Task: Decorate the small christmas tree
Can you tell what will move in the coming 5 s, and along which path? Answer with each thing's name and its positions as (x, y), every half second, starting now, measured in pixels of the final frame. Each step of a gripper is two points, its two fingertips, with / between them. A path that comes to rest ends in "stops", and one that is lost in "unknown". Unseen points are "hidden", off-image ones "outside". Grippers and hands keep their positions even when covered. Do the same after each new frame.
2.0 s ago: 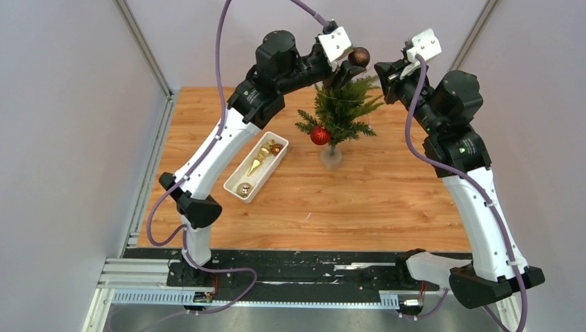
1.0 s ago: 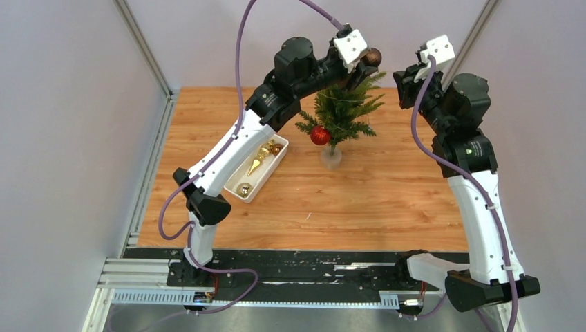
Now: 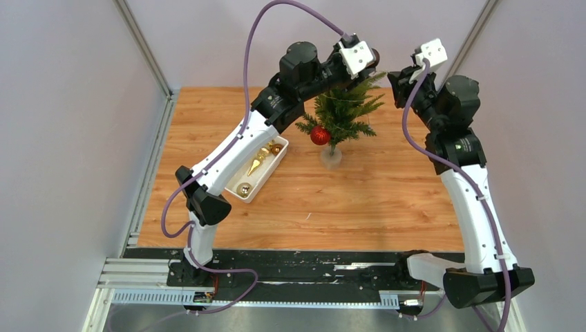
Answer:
brown ball ornament: (370, 57) (370, 57) (371, 58) (370, 57) (370, 56) (370, 58) (371, 59) (370, 62) (368, 65) stops
robot's left gripper: (366, 51)/(375, 69) (367, 54)/(376, 71) (367, 52)/(376, 70) (367, 51)/(376, 68) (366, 50)/(375, 67) (367, 52)/(375, 70) (367, 53)/(375, 70) (367, 54)/(375, 71) (365, 59)/(373, 76) (362, 62)/(370, 79) (359, 62)/(367, 79)
robot's right gripper: (390, 73)/(391, 73) (390, 73)/(391, 73) (391, 72)/(391, 72) (391, 72)/(391, 72) (390, 70)/(390, 70) (393, 73)/(393, 73) (390, 76)/(391, 76) (386, 79)/(387, 78) (382, 81)/(382, 81) (383, 81)/(383, 81) (378, 84)/(379, 83)

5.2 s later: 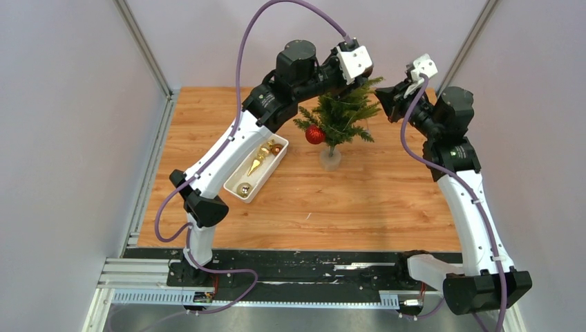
brown ball ornament: (364, 68) (361, 68) (358, 69) (355, 71) (353, 73) (351, 75) stops
red ball ornament: (315, 135) (313, 134) (311, 133) (309, 131) (308, 130) (307, 128) (306, 127) stops
robot's left gripper: (360, 61)/(367, 79) (358, 64)/(365, 82) (353, 61)/(361, 79) (351, 63)/(360, 80) (349, 67)/(358, 84) (347, 68)/(356, 85) stops
robot's right gripper: (376, 90)/(377, 90) (379, 89)/(379, 89) (377, 91)/(382, 87) (364, 103)/(381, 89) (357, 111)/(373, 95) (355, 109)/(372, 90) (355, 107)/(369, 91) (357, 97)/(365, 89) (355, 98)/(362, 89) (355, 97)/(360, 90) (357, 93)/(358, 92)

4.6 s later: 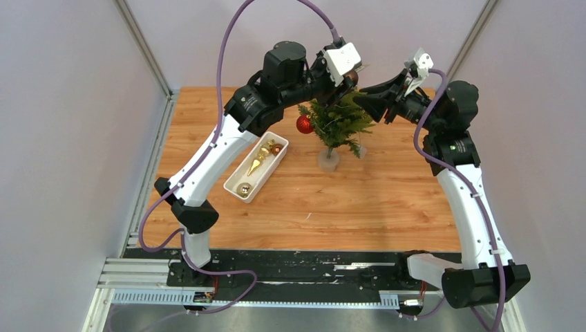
brown ball ornament: (350, 78) (348, 77) (347, 89) (346, 107) (349, 108) (353, 108) stops
robot's left gripper: (345, 72)/(354, 89) (344, 71)/(354, 88) (343, 71)/(353, 88) (336, 69)/(353, 100) (329, 66)/(347, 99) (332, 88)/(348, 112) (324, 121)/(336, 151) (331, 105)/(345, 136) (343, 108)/(354, 135) (345, 102)/(354, 126) (350, 102)/(357, 123)

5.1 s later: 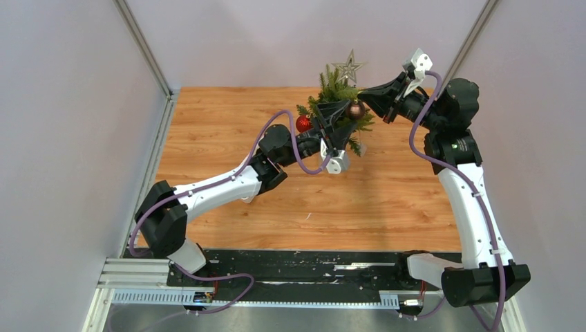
brown ball ornament: (355, 109) (355, 110) (356, 112) (354, 114) (353, 115) (353, 120) (353, 124) (350, 129) (346, 133) stops
robot's left gripper: (350, 102)/(356, 122) (351, 100)/(357, 118) (352, 103)/(357, 121) (352, 106)/(356, 123) (352, 107)/(356, 123) (351, 114)/(355, 128) (351, 118)/(354, 132) (351, 117)/(354, 131) (343, 124)/(348, 139) stops
robot's right gripper: (359, 93)/(360, 92) (360, 94)/(360, 92) (359, 98)/(363, 93) (361, 99)/(367, 92) (362, 102)/(368, 95) (367, 105)/(374, 98) (368, 107)/(375, 99) (373, 107)/(382, 99) (372, 131)/(383, 112) (371, 138)/(380, 113) (369, 128)/(375, 109)

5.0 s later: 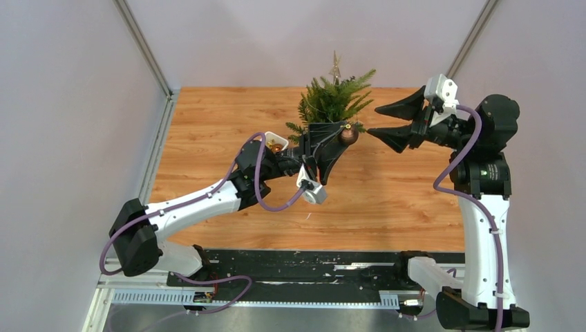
robot's right gripper: (369, 128)/(375, 109) (366, 123)/(372, 108) (362, 118)/(364, 110) (364, 111)/(364, 110) (367, 104)/(367, 103) (372, 92)/(372, 91) (368, 124)/(389, 90) (381, 128)/(395, 99) (370, 127)/(376, 99) (365, 111)/(365, 110) (367, 101)/(367, 100)

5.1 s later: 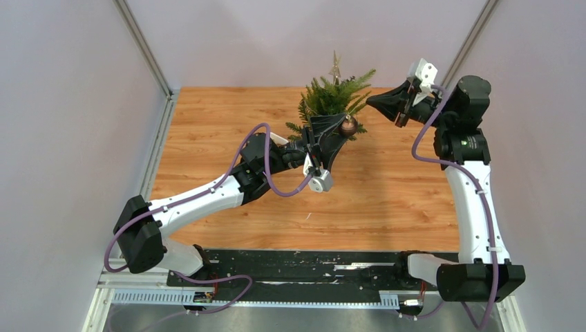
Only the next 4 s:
brown ball ornament: (348, 127) (349, 128) (352, 141) (345, 176) (320, 225) (303, 237) (292, 243) (282, 237) (280, 227)
robot's left gripper: (347, 118)/(351, 133) (348, 119)/(351, 135) (347, 118)/(351, 137) (345, 118)/(350, 139) (343, 118)/(347, 140) (338, 120)/(343, 142) (322, 119)/(330, 146) (291, 173)/(291, 205) (276, 209)/(284, 235)
robot's right gripper: (368, 99)/(368, 99) (370, 91)/(371, 91) (369, 88)/(369, 88) (370, 85)/(370, 85) (385, 56)/(385, 55) (383, 64)/(384, 63) (370, 92)/(387, 78) (379, 108)/(409, 91) (379, 127)/(408, 110)

